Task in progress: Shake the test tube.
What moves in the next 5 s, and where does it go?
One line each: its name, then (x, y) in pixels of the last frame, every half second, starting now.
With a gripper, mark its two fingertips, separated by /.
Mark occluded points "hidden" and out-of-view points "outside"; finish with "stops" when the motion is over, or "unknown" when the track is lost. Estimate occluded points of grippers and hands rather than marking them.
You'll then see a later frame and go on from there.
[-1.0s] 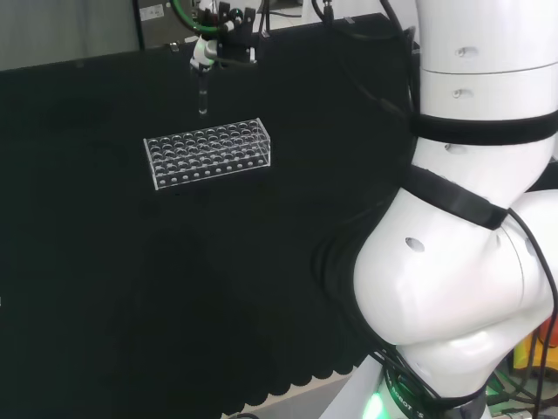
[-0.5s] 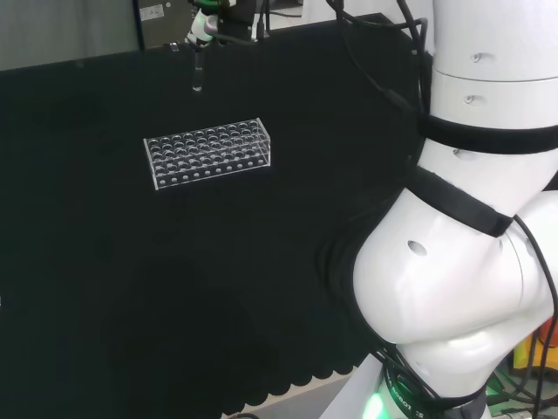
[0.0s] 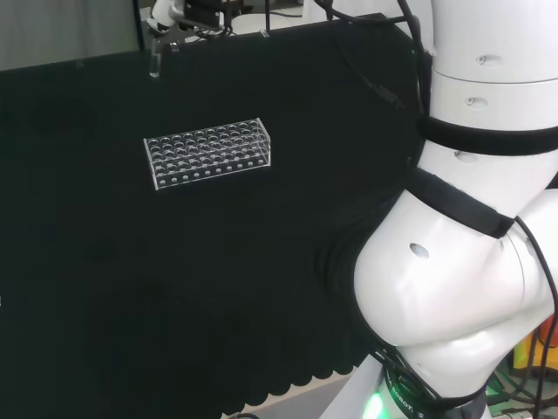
clear test tube: (157, 53) (179, 52) (224, 51) (275, 49) (254, 55) (194, 66) (195, 71) (254, 62) (314, 54) (262, 60) (194, 59)
robot gripper: (153, 31)/(164, 32) (175, 29)/(185, 31) (220, 28)/(229, 30) (270, 27)/(279, 28) (248, 32)/(258, 34) (187, 42)/(198, 44) (188, 47)/(199, 48) (247, 39)/(257, 40) (305, 31)/(316, 32) (254, 37)/(265, 38) (187, 36)/(197, 37)

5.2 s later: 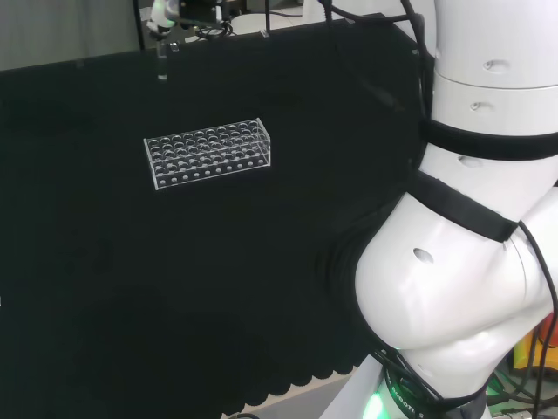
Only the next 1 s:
clear test tube: (162, 57) (221, 52) (280, 46)
robot gripper: (155, 33)/(166, 35) (213, 28)/(223, 30) (270, 24)/(281, 25)

